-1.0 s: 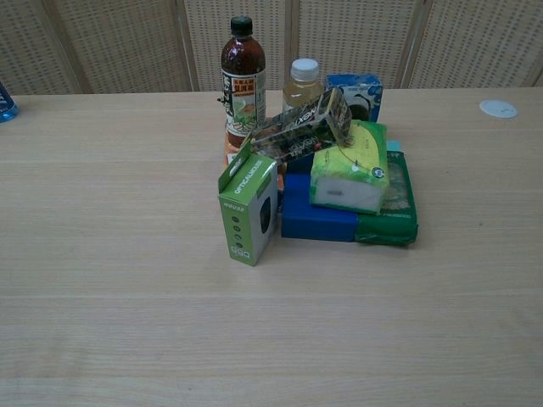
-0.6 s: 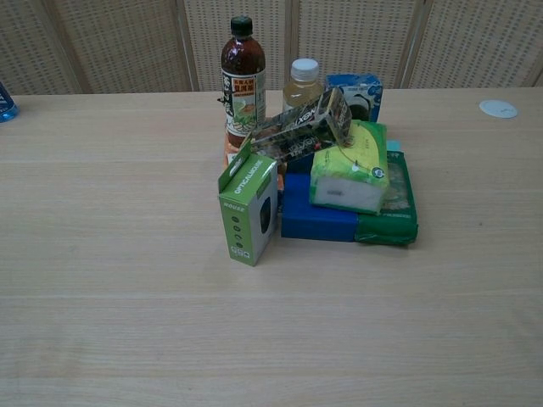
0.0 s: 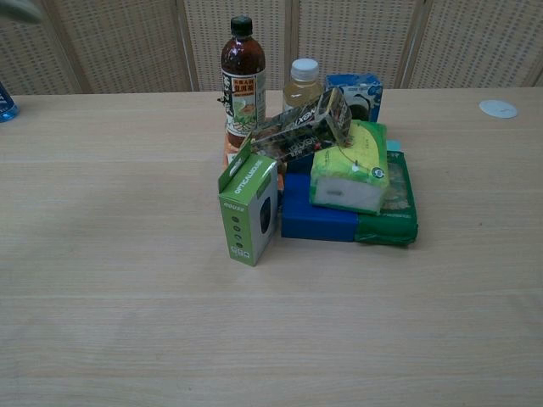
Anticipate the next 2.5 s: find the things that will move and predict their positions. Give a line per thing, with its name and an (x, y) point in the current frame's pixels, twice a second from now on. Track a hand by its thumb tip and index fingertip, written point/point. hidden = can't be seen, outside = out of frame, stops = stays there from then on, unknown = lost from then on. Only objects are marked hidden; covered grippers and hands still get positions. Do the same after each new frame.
green optical mouse box: (249, 206) (249, 206) (249, 206) (249, 206) (254, 212) (263, 152)
yellow-green tissue pack: (350, 166) (350, 166) (350, 166) (350, 166) (351, 166) (363, 169)
five-fingered robot hand: (0, 85)/(39, 18) (116, 149)/(216, 89) (197, 170)/(306, 137) (222, 205)/(327, 196) (232, 219)/(266, 210) (237, 158)/(273, 140)

